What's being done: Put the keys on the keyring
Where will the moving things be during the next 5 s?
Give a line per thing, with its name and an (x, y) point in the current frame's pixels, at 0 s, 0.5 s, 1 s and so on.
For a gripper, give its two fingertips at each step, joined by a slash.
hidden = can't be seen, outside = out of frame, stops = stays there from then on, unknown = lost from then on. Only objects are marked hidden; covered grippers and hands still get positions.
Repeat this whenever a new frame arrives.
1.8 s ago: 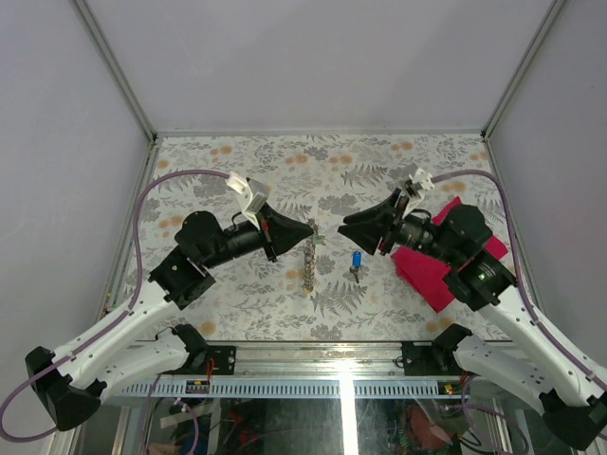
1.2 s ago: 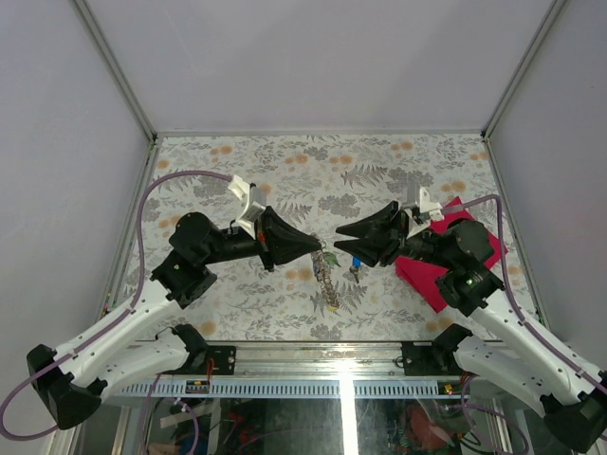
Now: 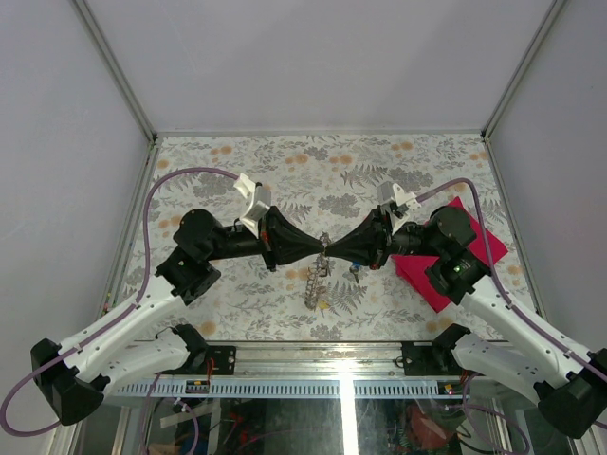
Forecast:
large metal keyring with tagged keys: (318, 272) (324, 271) (337, 271) (320, 287) (328, 286) (324, 290) (321, 301) (322, 293) (320, 297) stops
robot's left gripper: (326, 246)/(326, 246) (322, 236)/(323, 243) (316, 233)/(318, 240) (304, 246)/(306, 253) (307, 253)/(309, 259) (318, 268)/(319, 275) (320, 270)/(320, 278) (316, 266)/(316, 274) (320, 268)/(320, 275) stops
robot's right gripper: (326, 250)/(326, 250) (335, 247)/(335, 247) (344, 252)/(344, 252) (328, 266)/(328, 266) (329, 273)/(329, 273) (328, 276)/(328, 276) (328, 276)/(328, 276) (328, 276)/(328, 276) stops

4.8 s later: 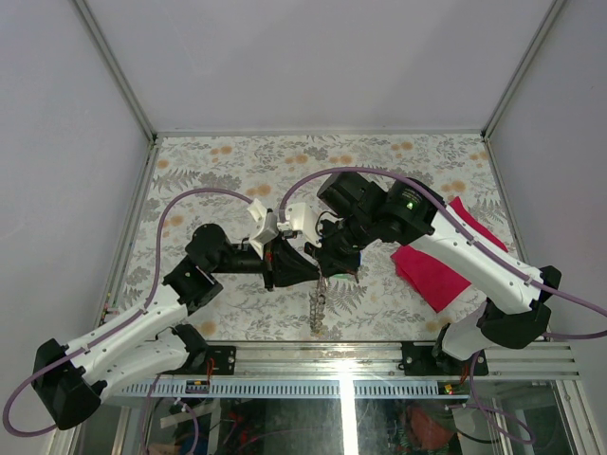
large metal keyring with tagged keys: (318, 297) (317, 296) (317, 296) (317, 296) (318, 295) (318, 289) (315, 280) (315, 270) stops
robot's left gripper: (321, 272)/(321, 275) (322, 271)/(322, 274) (322, 271)/(322, 274) (322, 271)/(322, 273) (322, 272)/(322, 273) (319, 264)/(319, 265) (314, 253)/(314, 253) (312, 245)/(312, 246) stops
robot's right gripper: (324, 274)/(324, 274) (323, 273)/(323, 273) (323, 271)/(323, 271) (324, 271)/(324, 271) (324, 271)/(324, 271) (322, 267)/(324, 256) (340, 228)/(349, 220) (323, 229)/(331, 225) (316, 240)/(321, 237) (318, 242)/(318, 242) (319, 243)/(319, 243)

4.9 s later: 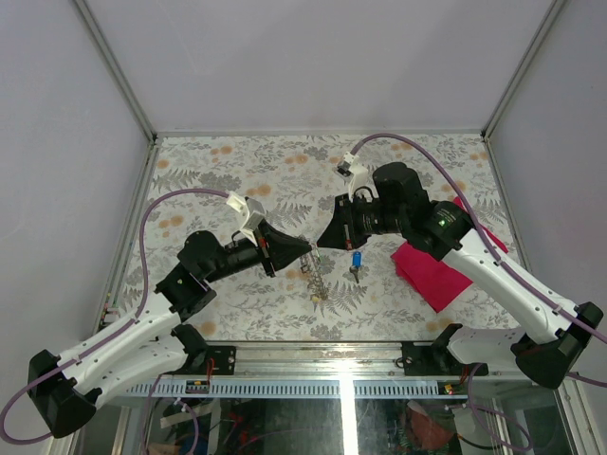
large metal keyring with tagged keys: (315, 269) (314, 270) (315, 272) (316, 277) (319, 283) (315, 285) (317, 287) (320, 286) (317, 281) (321, 281) (316, 293)
robot's left gripper: (312, 245)/(312, 245) (312, 246)/(312, 246) (312, 246)/(312, 247) (311, 246)/(311, 247) (319, 257)/(319, 257) (320, 263)/(320, 263) (321, 263)/(321, 263) (322, 261)/(322, 262) (320, 257)/(321, 260) (313, 247)/(314, 254) (309, 257)/(310, 263)
robot's right gripper: (319, 243)/(319, 243) (318, 247)/(318, 247) (316, 251)/(317, 250) (328, 239)/(333, 232) (330, 252)/(332, 242) (326, 261)/(326, 253) (323, 267)/(322, 258) (320, 268)/(320, 262) (322, 262)/(322, 262) (332, 261)/(332, 261) (327, 273)/(327, 273)

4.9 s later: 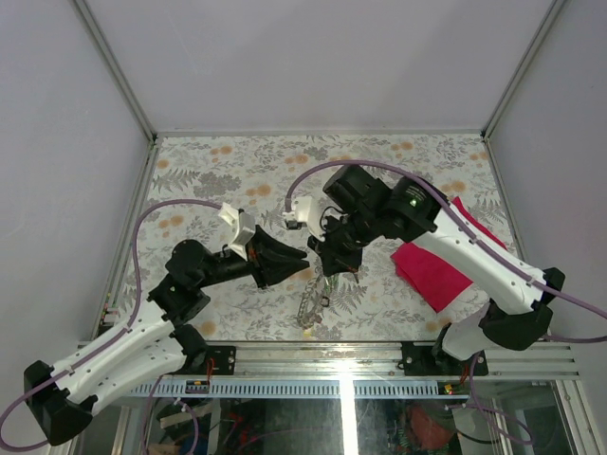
large metal keyring with tagged keys: (315, 293) (320, 291) (318, 296) (317, 297) (317, 291) (311, 283) (304, 261) (302, 258) (298, 258) (302, 260) (304, 258)
robot's left gripper: (309, 256)/(311, 262) (314, 262)/(315, 272) (320, 265)/(320, 276) (322, 267)/(323, 273) (322, 270)/(322, 270) (317, 258)/(317, 258) (304, 231)/(304, 231) stops
robot's right gripper: (326, 272)/(326, 272) (329, 275)/(329, 275) (328, 276)/(328, 276) (325, 277)/(325, 277) (324, 274)/(324, 273) (330, 249)/(336, 236) (324, 221)/(332, 216) (309, 229)/(314, 227) (309, 228)/(312, 227) (311, 229)/(311, 229) (313, 233)/(313, 233)

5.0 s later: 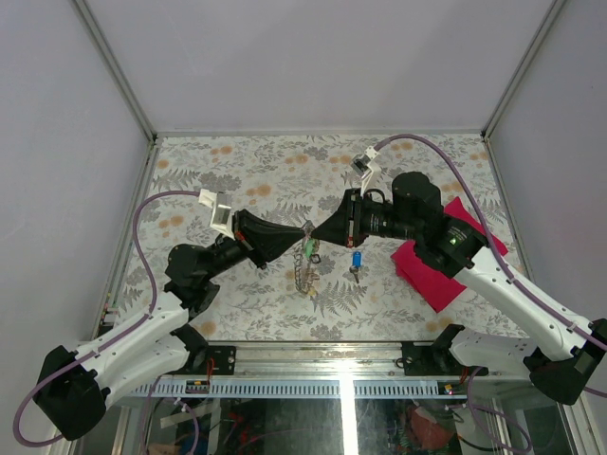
large metal keyring with tagged keys: (304, 258) (303, 260) (303, 263) (308, 270) (306, 272) (307, 275) (309, 273) (314, 271) (328, 275) (333, 285) (338, 286)
robot's left gripper: (304, 229)/(304, 229) (306, 230)/(306, 230) (307, 232)/(307, 232) (308, 243)/(308, 243) (310, 245)/(310, 245) (310, 246)/(310, 246) (310, 245)/(310, 245) (305, 240)/(305, 248) (307, 236)/(307, 244) (309, 240)/(309, 250) (319, 249)/(319, 259)
robot's right gripper: (313, 233)/(313, 233) (310, 236)/(311, 236) (330, 235)/(335, 226) (324, 248)/(325, 239) (316, 253)/(316, 246) (312, 250)/(312, 247) (310, 250)/(310, 250) (316, 248)/(316, 248) (331, 245)/(331, 245) (331, 266)/(331, 266) (338, 265)/(338, 265)

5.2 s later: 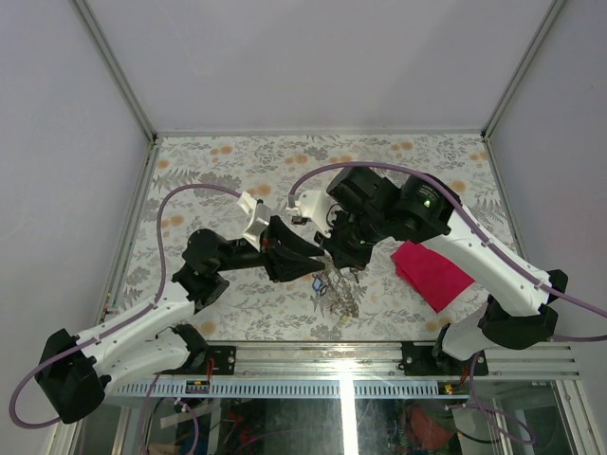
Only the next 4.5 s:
large metal keyring with tagged keys: (340, 286) (336, 288) (338, 287) (338, 288) (338, 282) (330, 278) (320, 275) (321, 276) (329, 278) (328, 284)
robot's left gripper: (326, 253)/(326, 263) (333, 258)/(333, 267) (332, 255)/(332, 263) (332, 266)/(332, 266) (328, 261)/(328, 261) (325, 255)/(325, 255) (324, 245)/(324, 246) (324, 243)/(324, 243) (320, 246)/(320, 246) (320, 252)/(320, 253)
robot's right gripper: (337, 265)/(337, 265) (336, 266)/(336, 266) (335, 268)/(335, 268) (334, 267)/(334, 267) (330, 259)/(333, 249) (341, 248)/(347, 239) (328, 264)/(332, 255) (325, 263)/(333, 248) (342, 255)/(346, 244) (339, 252)/(343, 243)

